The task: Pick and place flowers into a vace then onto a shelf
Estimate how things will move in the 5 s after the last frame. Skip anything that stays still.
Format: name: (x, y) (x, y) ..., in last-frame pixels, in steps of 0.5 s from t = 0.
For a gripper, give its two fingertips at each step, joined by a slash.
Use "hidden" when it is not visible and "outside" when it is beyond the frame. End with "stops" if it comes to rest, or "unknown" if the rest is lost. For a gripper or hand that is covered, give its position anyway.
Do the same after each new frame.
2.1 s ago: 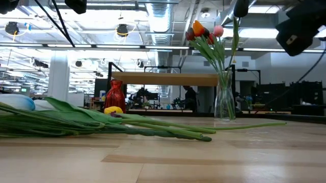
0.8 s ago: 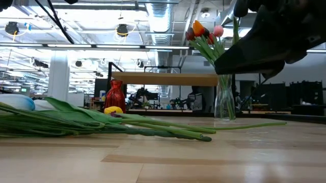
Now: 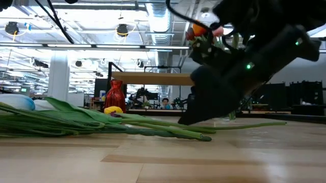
yellow tulip: (186, 123) (186, 123) (211, 66) (236, 19) (250, 15) hidden hidden (164, 14) (160, 15) (159, 15) (143, 20)
robot's right gripper: (179, 123)/(183, 122) (184, 145)/(187, 144) (204, 115)/(204, 115) (227, 7)/(227, 7) (203, 11)/(203, 11) outside outside outside outside outside outside

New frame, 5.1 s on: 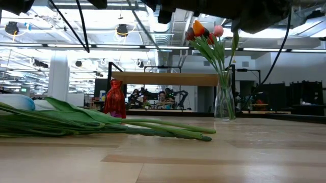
yellow tulip: (140, 21) (133, 28) (136, 29) (137, 32) (128, 37) (128, 39) (130, 39) (143, 27) hidden hidden hidden

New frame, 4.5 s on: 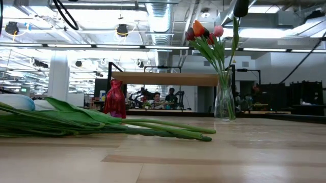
yellow tulip: hidden hidden (232, 31) (233, 33) (233, 36) (232, 41) (232, 50) (232, 59) (233, 64) stops
long black tulip: (233, 53) (233, 53) (231, 54) (227, 54) (225, 55) (225, 55) stops
robot's right gripper: outside outside (230, 7)/(230, 7) (228, 24)/(228, 24) (228, 26)/(228, 26) (227, 32)/(227, 32) (225, 36)/(227, 39) (226, 46)/(228, 49) (229, 53)/(231, 55) (241, 54)/(243, 56) (250, 61)/(250, 65)

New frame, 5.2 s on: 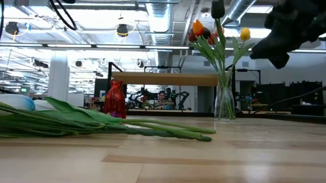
yellow and red tulip: (122, 120) (122, 120) (122, 120) (122, 120) (122, 120) (122, 120) (115, 105) (99, 73) hidden hidden hidden
blue and white tulip with broad leaves: (92, 117) (92, 117) (92, 117) (92, 117) (92, 117) (92, 118) (90, 107) (79, 83) (63, 73) (77, 118) (89, 119)
robot's right gripper: (252, 52)/(250, 58) (247, 33)/(244, 38) (223, 27)/(222, 33) (170, 29)/(174, 35) (149, 93)/(156, 97) (146, 132)/(154, 134) (154, 137)/(155, 137) (141, 73)/(141, 73) (156, 5)/(156, 5) outside outside

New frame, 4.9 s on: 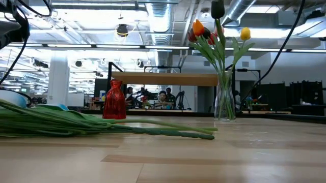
yellow and red tulip: hidden hidden hidden hidden hidden hidden hidden (64, 5) (84, 10) (97, 17) (99, 24)

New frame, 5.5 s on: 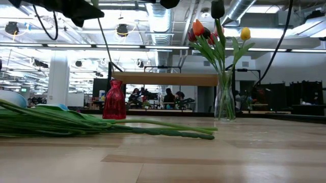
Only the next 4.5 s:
yellow and red tulip: (101, 28) (103, 34) (105, 39) (106, 48) (104, 52) (107, 55) (108, 57) (112, 65) (114, 71) (112, 71)
robot's left gripper: (104, 16)/(104, 16) (111, 27)/(111, 27) (109, 35)/(109, 33) (110, 48)/(110, 45) (100, 49)/(99, 47) (97, 59)/(96, 58) (89, 43)/(90, 45) (81, 19)/(82, 23) outside outside
robot's right gripper: outside outside outside outside outside outside outside outside outside outside/(83, 10)

